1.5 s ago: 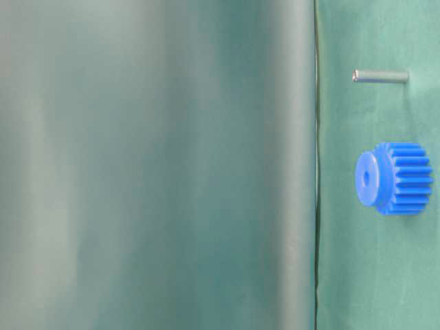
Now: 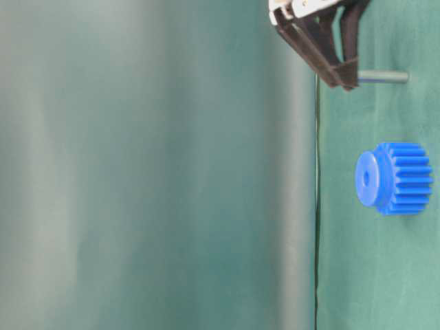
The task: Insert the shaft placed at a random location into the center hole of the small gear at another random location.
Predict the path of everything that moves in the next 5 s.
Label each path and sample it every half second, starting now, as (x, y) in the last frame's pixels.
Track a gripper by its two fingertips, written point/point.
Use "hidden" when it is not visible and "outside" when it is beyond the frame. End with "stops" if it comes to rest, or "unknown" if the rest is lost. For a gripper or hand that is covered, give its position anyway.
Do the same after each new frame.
silver metal shaft: (381, 76) (381, 76) (368, 78) (316, 89) (320, 125) (324, 160) (329, 188) (340, 188) (302, 185) (341, 180) (359, 179)
black robot gripper: (352, 88)/(334, 85) (361, 91)/(349, 89) (344, 92)/(339, 91) (292, 103)/(288, 103) (295, 140)/(291, 139) (299, 177)/(294, 175) (303, 207)/(299, 205) (316, 209)/(311, 207) (277, 204)/(273, 203) (318, 200)/(314, 200) (337, 198)/(333, 197)

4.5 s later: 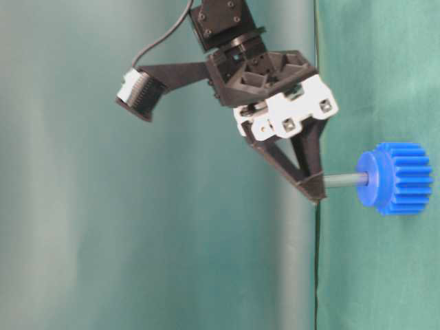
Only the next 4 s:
silver metal shaft: (342, 180) (360, 179) (377, 179) hidden hidden hidden (382, 178) stops
black robot gripper: (320, 200)/(316, 199) (338, 198)/(333, 197) (356, 195)/(351, 195) (362, 195)/(357, 194) (368, 198)/(343, 184) (327, 167)/(306, 157) (286, 135)/(269, 130) (264, 62)/(253, 61) (254, 10)/(247, 11)

